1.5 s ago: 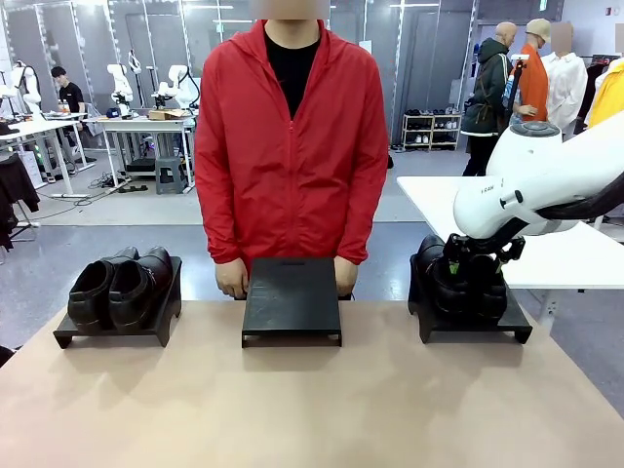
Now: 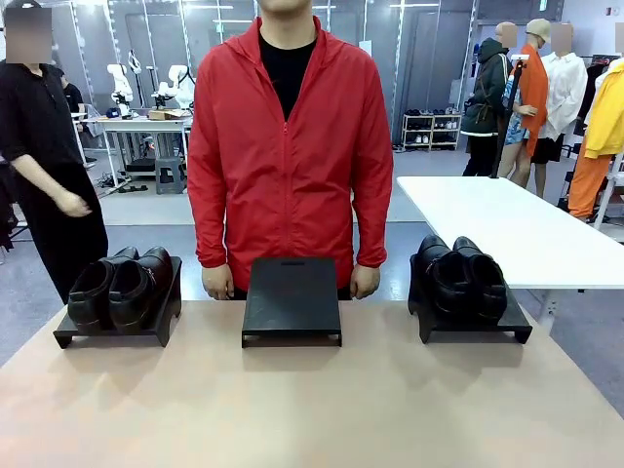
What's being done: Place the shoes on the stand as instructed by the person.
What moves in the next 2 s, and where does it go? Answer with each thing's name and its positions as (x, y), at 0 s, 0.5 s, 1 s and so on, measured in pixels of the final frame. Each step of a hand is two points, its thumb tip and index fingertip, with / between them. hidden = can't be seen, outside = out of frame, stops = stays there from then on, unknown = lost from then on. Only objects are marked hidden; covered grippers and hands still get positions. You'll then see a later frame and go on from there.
hand of person in red jacket on the left: (231, 294)/(223, 299) (239, 294)/(232, 299) (245, 294)/(238, 299) stops
hand of person in black shirt on the right: outside (98, 213)/(103, 216) (53, 229)/(57, 233) (0, 249)/(2, 254) outside

